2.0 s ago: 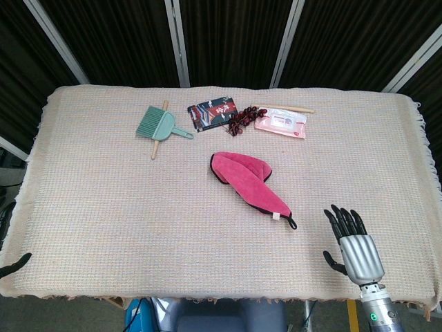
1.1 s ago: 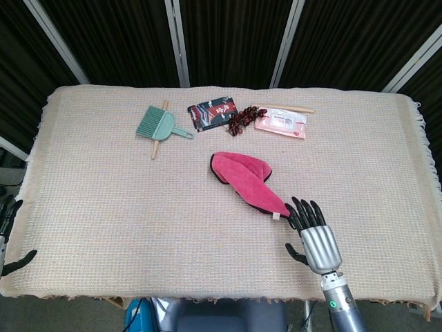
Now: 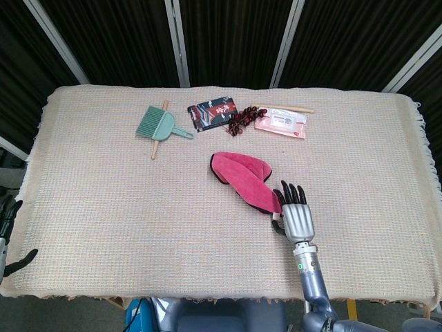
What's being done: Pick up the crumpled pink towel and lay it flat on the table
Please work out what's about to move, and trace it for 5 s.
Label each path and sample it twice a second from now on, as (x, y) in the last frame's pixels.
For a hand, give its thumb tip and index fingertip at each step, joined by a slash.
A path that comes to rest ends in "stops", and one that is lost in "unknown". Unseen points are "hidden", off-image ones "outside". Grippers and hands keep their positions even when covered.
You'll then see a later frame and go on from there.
pink towel with black edging: (247, 181) (248, 181) (249, 181) (248, 181) (245, 179) (244, 171) (244, 163) (244, 158) (242, 154) (241, 154) (246, 155)
left robot hand: (37, 250)/(22, 201) (39, 251)/(24, 202) (40, 252)/(26, 203) (42, 252)/(27, 203) (43, 252)/(29, 202) (58, 241)/(46, 192) (90, 221)/(80, 171) (119, 210)/(114, 163) (145, 187)/(137, 138) (172, 179)/(169, 133) (190, 181)/(189, 136)
right robot hand: (273, 221)/(274, 190) (280, 211)/(280, 184) (287, 210)/(287, 192) (286, 210)/(285, 206) (277, 204)/(277, 200) (265, 174)/(264, 168) (254, 142)/(253, 133) (249, 124)/(249, 116) (245, 126)/(244, 118) (244, 127)/(243, 119) (252, 126)/(251, 118)

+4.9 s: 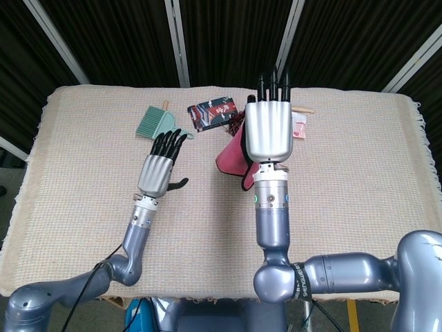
pink towel with black edging: (244, 155) (249, 155) (247, 157) (238, 156) (219, 152) (218, 153) (214, 156) stops
left robot hand: (188, 179)/(186, 135) (198, 184)/(197, 139) (191, 182)/(186, 136) (178, 180)/(171, 132) (176, 178)/(168, 130) (187, 179)/(177, 131) (200, 181)/(193, 135) (202, 179)/(194, 134) (202, 172)/(191, 125) (197, 159)/(183, 111) (197, 158)/(183, 110)
right robot hand: (250, 126)/(249, 118) (258, 127)/(257, 119) (253, 129)/(252, 121) (242, 128)/(241, 120) (223, 115)/(222, 107) (210, 125)/(209, 116) (209, 127)/(208, 119) (208, 130)/(207, 122) (210, 133)/(209, 125) (210, 136)/(209, 128) (210, 137)/(209, 129)

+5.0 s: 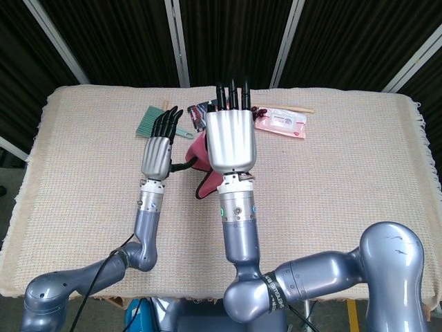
pink towel with black edging: (213, 160) (212, 158) (215, 158) (214, 159) (209, 159) (208, 159) (208, 157) (207, 155) (208, 154) (216, 150) (225, 143)
left robot hand: (197, 158)/(183, 110) (191, 177)/(182, 134) (196, 173)/(187, 126) (194, 168)/(182, 117) (180, 163)/(171, 120) (170, 161)/(171, 136) (170, 157)/(173, 136) (166, 153)/(168, 131) (161, 148)/(165, 126) (172, 144)/(175, 125) (189, 135)/(191, 120)
right robot hand: (210, 137)/(209, 129) (207, 132)/(206, 124) (207, 135)/(207, 127) (210, 137)/(210, 128) (217, 136)/(217, 128) (226, 135)/(225, 128) (236, 135)/(236, 128) (254, 139)/(253, 133) (264, 143)/(263, 137) (271, 137)/(271, 131) (272, 123)/(272, 117)

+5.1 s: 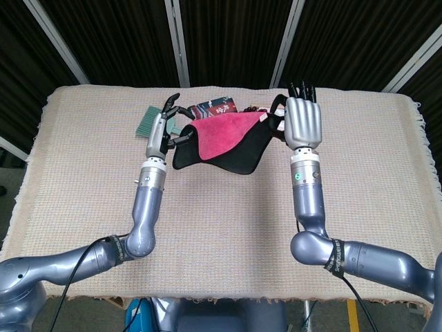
pink towel with black edging: (227, 142) (235, 133) (238, 143) (224, 178) (221, 195) (223, 203) (225, 207) stops
left robot hand: (193, 133)/(194, 118) (204, 128)/(205, 114) (209, 145)/(211, 132) (192, 186)/(194, 176) (179, 204)/(181, 199) (177, 219)/(178, 214) (178, 231)/(178, 205) (173, 233)/(170, 191) (160, 222)/(158, 177) (164, 209)/(161, 166) (179, 207)/(178, 165)
right robot hand: (271, 120)/(271, 113) (271, 112)/(271, 106) (268, 130)/(268, 125) (268, 176)/(268, 171) (274, 196)/(273, 192) (277, 210)/(277, 206) (280, 217)/(278, 191) (289, 220)/(288, 186) (303, 226)/(306, 191) (303, 229)/(306, 193) (303, 225)/(307, 190)

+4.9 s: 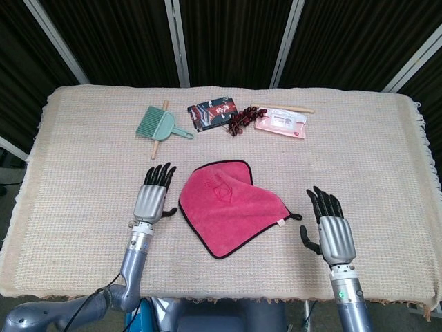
pink towel with black edging: (227, 207) (227, 207) (229, 205) (227, 204) (227, 204) (226, 204) (225, 204) (218, 203) stops
left robot hand: (177, 208)/(176, 167) (187, 201)/(186, 159) (189, 194)/(186, 151) (181, 186)/(179, 146) (177, 186)/(175, 163) (175, 187)/(175, 182) (171, 187)/(170, 182) (164, 190)/(165, 174) (159, 192)/(161, 161) (149, 197)/(147, 152) (115, 214)/(107, 164)
right robot hand: (303, 225)/(307, 190) (303, 225)/(307, 190) (303, 226)/(307, 191) (301, 227)/(305, 192) (300, 228)/(304, 193) (299, 229)/(303, 194) (298, 231)/(302, 195) (296, 232)/(300, 197) (295, 233)/(298, 198) (292, 237)/(293, 201) (274, 247)/(271, 210)

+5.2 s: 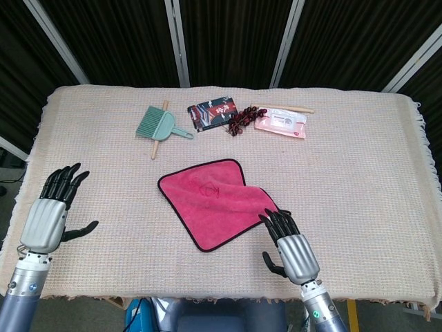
left robot hand: (98, 221)/(89, 172) (126, 247)/(131, 212) (163, 259)/(171, 236) (190, 251)/(194, 235) (202, 249)/(206, 235) (207, 248)/(209, 238) (206, 246)/(205, 244) (204, 244)/(205, 240) (199, 245)/(198, 245) (193, 254)/(191, 254) (191, 261)/(189, 261)
right robot hand: (264, 252)/(259, 215) (275, 249)/(273, 212) (284, 244)/(285, 206) (286, 242)/(287, 204) (287, 241)/(289, 203) (288, 240)/(290, 202) (287, 242)/(289, 203) (286, 242)/(288, 204) stops

